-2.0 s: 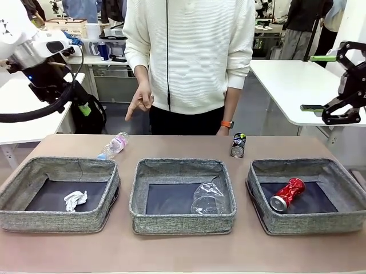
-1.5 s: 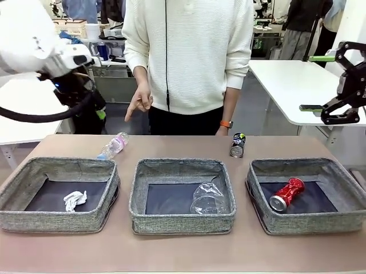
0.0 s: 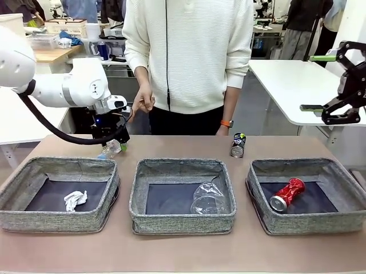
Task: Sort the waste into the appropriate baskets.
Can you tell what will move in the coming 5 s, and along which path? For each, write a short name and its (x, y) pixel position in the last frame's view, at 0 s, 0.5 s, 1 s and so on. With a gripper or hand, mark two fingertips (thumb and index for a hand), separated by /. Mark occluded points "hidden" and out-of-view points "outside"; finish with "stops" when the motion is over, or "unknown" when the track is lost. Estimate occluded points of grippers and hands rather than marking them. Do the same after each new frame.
clear plastic bottle with blue cap: (114, 146) (114, 146) (114, 145) (98, 121) (83, 99) (92, 103) (105, 95) (149, 68) (187, 33) (189, 36) (190, 36)
hand on the left: (149, 107)/(129, 122) (149, 107)/(129, 122) (149, 107)/(130, 122) (150, 122)/(138, 134) (148, 138)/(142, 147) (137, 139)/(132, 147) (136, 139)/(131, 148) (140, 140)/(136, 148) (153, 140)/(148, 149) (157, 140)/(152, 149) (160, 138)/(155, 147)
hand on the right: (216, 140)/(219, 150) (216, 140)/(219, 150) (215, 140)/(219, 150) (211, 140)/(214, 149) (205, 139)/(208, 149) (200, 138)/(204, 148) (200, 139)/(204, 148) (203, 138)/(207, 148) (213, 139)/(217, 148) (218, 140)/(221, 150) (220, 141)/(223, 150)
robot's left gripper: (120, 151)/(109, 149) (119, 150)/(110, 149) (116, 148)/(112, 147) (105, 135)/(100, 135) (90, 99)/(83, 102) (92, 106)/(85, 108) (112, 99)/(104, 102) (159, 78)/(148, 79) (193, 46)/(182, 48) (197, 46)/(186, 48) (197, 45)/(186, 47)

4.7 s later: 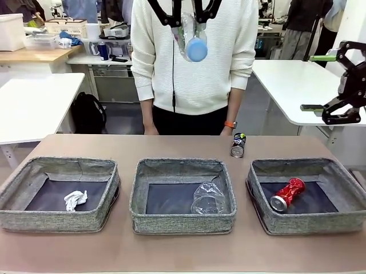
clear plastic bottle with blue cap: (190, 37) (190, 36) (190, 37) (190, 37) (190, 37) (190, 42) (186, 76) (168, 134) (173, 160) (179, 162) (173, 181)
hand on the left: (159, 140)/(154, 148) (162, 135)/(159, 143) (166, 127)/(166, 135) (175, 125)/(166, 136) (180, 130)/(168, 143) (180, 131)/(167, 144) (180, 131)/(168, 144) (181, 131)/(168, 144) outside outside outside
robot's left gripper: (197, 46)/(186, 48) (197, 46)/(186, 47) (197, 46)/(186, 47) (197, 46)/(186, 47) (197, 46)/(186, 47) (197, 46)/(186, 47) (193, 78)/(184, 79) (174, 135)/(166, 135) (184, 160)/(176, 160) (188, 160)/(178, 160) (192, 160)/(171, 161)

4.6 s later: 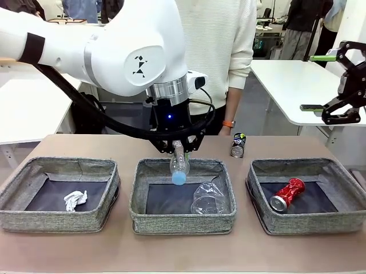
clear plastic bottle with blue cap: (179, 162) (172, 185) (169, 194) stops
hand on the right: (218, 140)/(221, 150) (217, 139)/(221, 149) (215, 139)/(219, 149) (206, 138)/(210, 148) (202, 138)/(206, 148) (204, 138)/(208, 148) (206, 139)/(209, 148) (209, 137)/(213, 147) (212, 135)/(216, 145) (213, 118)/(217, 128) (211, 108)/(228, 120)
robot's left gripper: (196, 158)/(169, 159) (193, 160)/(170, 161) (198, 157)/(165, 158) (194, 157)/(160, 160) (139, 81)/(126, 107) (51, 37)/(67, 82) (32, 44)/(51, 88) (38, 42)/(55, 86) stops

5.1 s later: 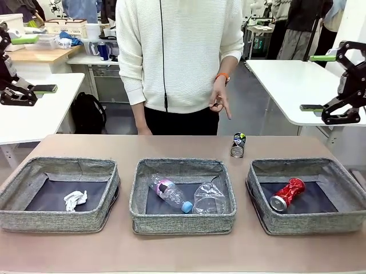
robot's right gripper: (301, 106)/(309, 62) (301, 107)/(308, 63) (284, 117)/(265, 93) (333, 101)/(298, 95) (327, 106)/(292, 102) (290, 114)/(263, 113) (268, 134)/(243, 129) (264, 139)/(241, 134) (257, 145)/(235, 140) (250, 149)/(230, 143) (249, 151)/(229, 145)

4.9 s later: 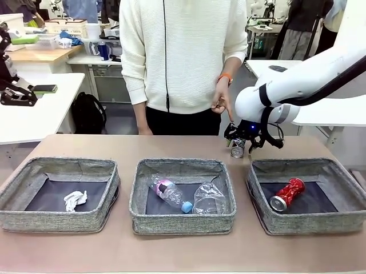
black drink can: (238, 146) (238, 146) (239, 146) (241, 145) (248, 145) (257, 144) (266, 143) (217, 124) (201, 85) (199, 66) (200, 60)
hand on the left: (153, 139)/(148, 148) (153, 139)/(148, 148) (153, 139)/(148, 148) (153, 139)/(148, 148) (150, 139)/(145, 148) (144, 139)/(140, 148) (139, 139)/(134, 148) (140, 139)/(135, 148) (148, 139)/(143, 148) (153, 140)/(148, 149) (155, 140)/(150, 149)
hand on the right: (213, 108)/(232, 122) (213, 108)/(232, 122) (212, 108)/(232, 122) (213, 109)/(232, 123) (211, 116)/(226, 128) (207, 127)/(217, 138) (203, 138)/(207, 147) outside (212, 139)/(216, 149) (214, 140)/(218, 150) (216, 141)/(220, 150)
robot's right gripper: (249, 151)/(229, 145) (239, 149)/(238, 149) (243, 151)/(233, 148) (243, 151)/(234, 148) (266, 142)/(255, 138) (272, 149)/(258, 146) (271, 147)/(258, 144) (230, 140)/(210, 136) (209, 96)/(186, 92) (210, 76)/(186, 73) (213, 73)/(188, 70)

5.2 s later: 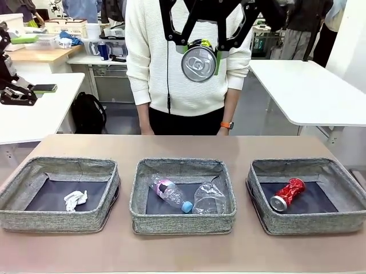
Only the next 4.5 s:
black drink can: (200, 60) (200, 60) (200, 60) (200, 60) (200, 60) (200, 60) (220, 68) (297, 104) (299, 133) (302, 162)
hand on the right: (217, 141)/(220, 151) (217, 141)/(221, 151) (218, 138)/(221, 146) (223, 124)/(225, 131) (246, 124)/(270, 135) (250, 125)/(279, 138) stops
robot's right gripper: (212, 73)/(187, 70) (212, 73)/(187, 70) (212, 73)/(187, 70) (212, 73)/(187, 70) (212, 73)/(187, 70) (212, 73)/(187, 70) (223, 75)/(198, 73) (320, 118)/(300, 116) (339, 169)/(321, 163) (312, 179)/(298, 170)

